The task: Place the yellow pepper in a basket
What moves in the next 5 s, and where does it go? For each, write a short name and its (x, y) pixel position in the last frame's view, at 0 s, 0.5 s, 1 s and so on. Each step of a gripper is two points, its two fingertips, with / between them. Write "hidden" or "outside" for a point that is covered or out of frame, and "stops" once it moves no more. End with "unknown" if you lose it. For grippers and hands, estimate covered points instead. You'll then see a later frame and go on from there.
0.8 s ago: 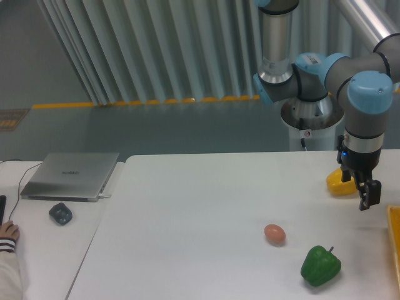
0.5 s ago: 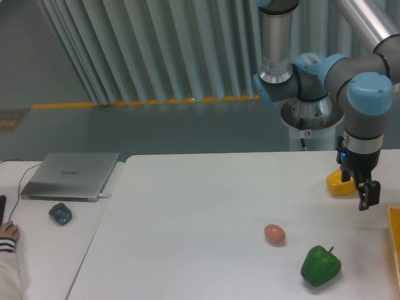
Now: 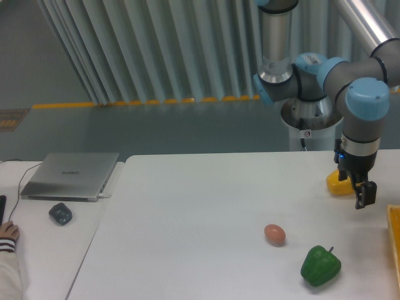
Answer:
yellow bell pepper: (344, 181) (344, 181) (344, 181) (344, 181) (344, 181) (344, 181) (344, 181) (347, 183) (351, 182) (356, 182) (371, 197)
gripper: (360, 209)/(343, 183) (356, 204)/(340, 178) (347, 194)/(335, 169) (346, 194)/(335, 168) (349, 192)/(338, 166) (350, 194)/(340, 167) (350, 197)/(339, 170) (350, 196)/(340, 171) (352, 190)/(346, 177) (358, 186)/(352, 172) (381, 189)/(372, 175)

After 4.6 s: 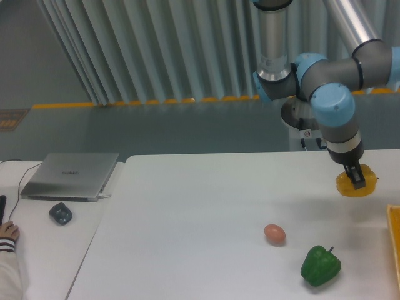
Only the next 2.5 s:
yellow bell pepper: (356, 182) (372, 199) (389, 215) (399, 226) hidden hidden
gripper: (358, 186)/(352, 172) (385, 192)/(376, 179) outside outside outside outside/(374, 195)

